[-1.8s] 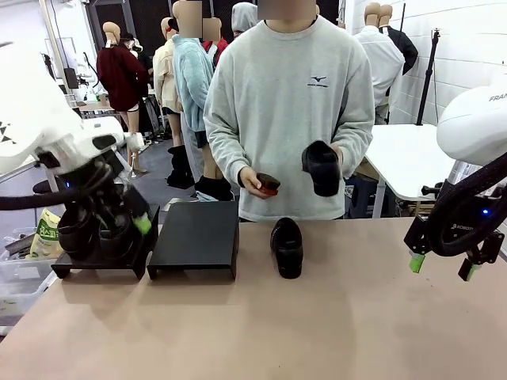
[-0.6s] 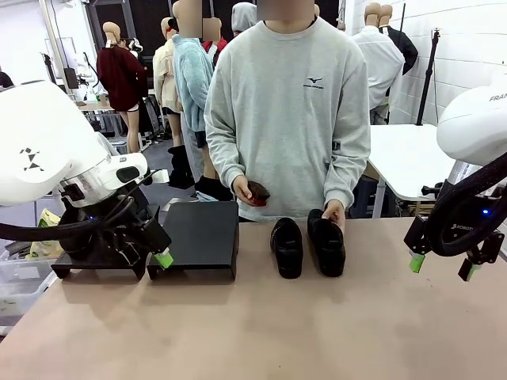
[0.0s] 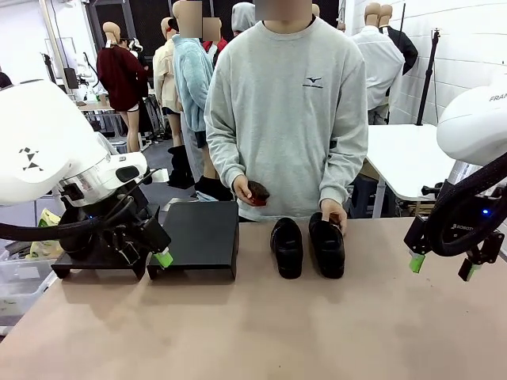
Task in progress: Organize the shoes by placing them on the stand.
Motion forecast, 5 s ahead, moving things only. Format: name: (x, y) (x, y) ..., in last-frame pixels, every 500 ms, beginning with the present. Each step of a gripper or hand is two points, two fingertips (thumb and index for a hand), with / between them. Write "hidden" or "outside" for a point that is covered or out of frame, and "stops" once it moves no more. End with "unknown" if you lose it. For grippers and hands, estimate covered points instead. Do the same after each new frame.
red-brown shoe brush: (257, 193) (256, 193) (250, 199) (245, 202) (243, 199) hidden hidden hidden hidden hidden hidden
hand on the left: (250, 196)/(255, 205) (249, 196)/(253, 205) (242, 202)/(245, 210) (238, 203)/(239, 212) (235, 199)/(235, 208) outside outside outside outside outside outside
hand on the right: (325, 220)/(343, 234) (325, 211)/(334, 217) (341, 225)/(348, 233) (340, 226)/(346, 235) (340, 226)/(346, 234) outside outside outside outside outside outside
robot's right gripper: (462, 279)/(415, 270) (462, 279)/(415, 270) (462, 279)/(415, 270) (462, 279)/(415, 270) (462, 279)/(415, 270) (412, 250)/(371, 249) (332, 233)/(298, 229) (310, 230)/(278, 225) (310, 228)/(277, 223) (291, 228)/(257, 226) (284, 236)/(252, 235)

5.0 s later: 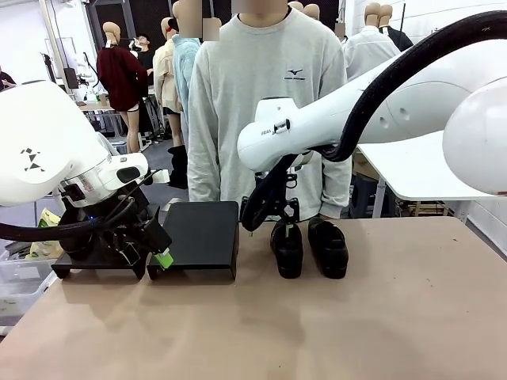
black leather loafer: (287, 248) (287, 248) (287, 248) (288, 248) (288, 247) (286, 247) (283, 247) (279, 262) (270, 301) (263, 318) (261, 320)
robot's right gripper: (284, 236)/(252, 235) (289, 246)/(257, 246) (283, 251)/(262, 250) (277, 252)/(273, 252) (275, 245)/(273, 245) (270, 224)/(268, 224) (270, 232)/(269, 232) (257, 279)/(255, 280) (249, 318)/(247, 318) (250, 325)/(245, 326) (255, 321)/(228, 323)

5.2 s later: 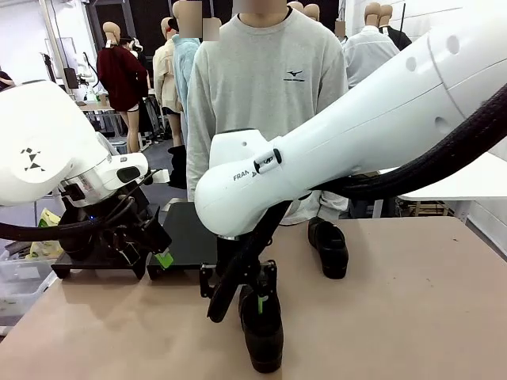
robot's left gripper: (168, 264)/(138, 260) (168, 264)/(138, 260) (168, 264)/(138, 260) (168, 264)/(138, 260) (171, 266)/(140, 261) (225, 278)/(189, 274) (260, 312)/(220, 310) (258, 325)/(217, 320) (256, 328)/(216, 326) (253, 328)/(234, 327) (244, 329)/(242, 329)
robot's right gripper: (257, 312)/(221, 314) (261, 305)/(217, 306) (264, 298)/(220, 299) (319, 258)/(275, 258) (378, 273)/(334, 267) stops

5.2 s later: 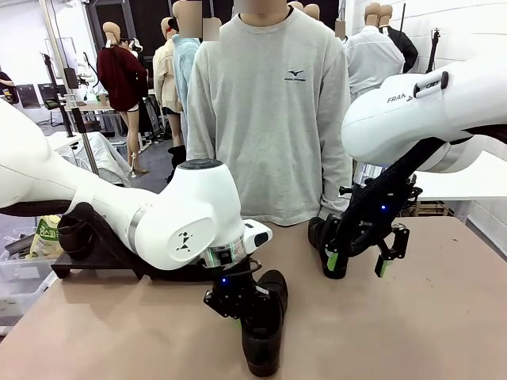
black leather loafer: (264, 323) (240, 234) (177, 216) (167, 212) (167, 215) (166, 218) (167, 220) (169, 220) stops
robot's left gripper: (247, 328)/(245, 328) (225, 249)/(223, 249) (148, 225)/(147, 225) (149, 221)/(148, 221) (149, 225)/(148, 226) (151, 228)/(149, 228) (151, 228)/(149, 228) (154, 229)/(153, 230) (155, 230)/(151, 231) (164, 226)/(146, 230) (167, 215)/(136, 219)

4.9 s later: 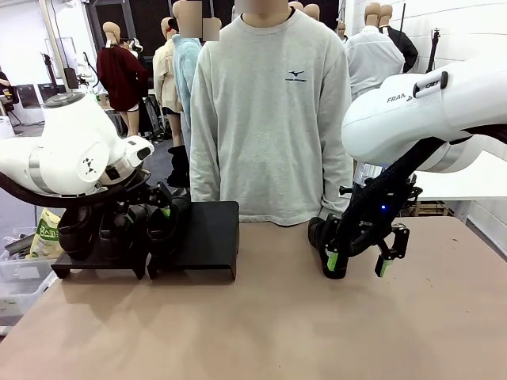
robot's left gripper: (167, 215)/(137, 220) (169, 219)/(137, 223) (169, 219)/(137, 223) (171, 167)/(137, 168) (209, 249)/(170, 253) (198, 278)/(156, 283) (200, 285)/(158, 288) stops
robot's right gripper: (377, 275)/(332, 268) (377, 275)/(332, 268) (377, 275)/(332, 268) (377, 275)/(332, 268) (377, 275)/(332, 268) (376, 274)/(332, 267) (355, 227)/(318, 227) (325, 236)/(293, 235) (326, 246)/(294, 249) (322, 248)/(295, 250) (319, 251)/(310, 252)

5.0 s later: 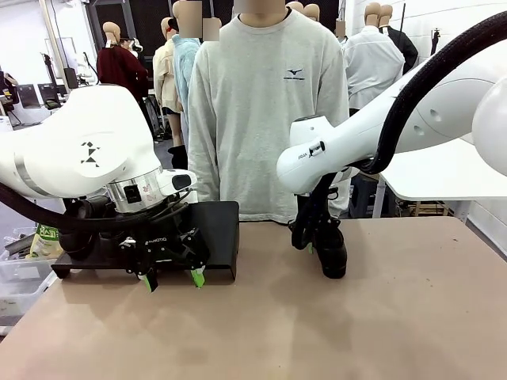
black leather loafer: (330, 247) (319, 254) (309, 262) (308, 286) (311, 317) (311, 324) (307, 328) stops
robot's right gripper: (319, 251)/(310, 252) (317, 251)/(316, 251) (302, 242)/(300, 242) (288, 291)/(286, 291) (294, 317)/(292, 317) (292, 328)/(290, 328) (299, 332)/(284, 331) (311, 318)/(274, 316) (315, 306)/(271, 303) stops

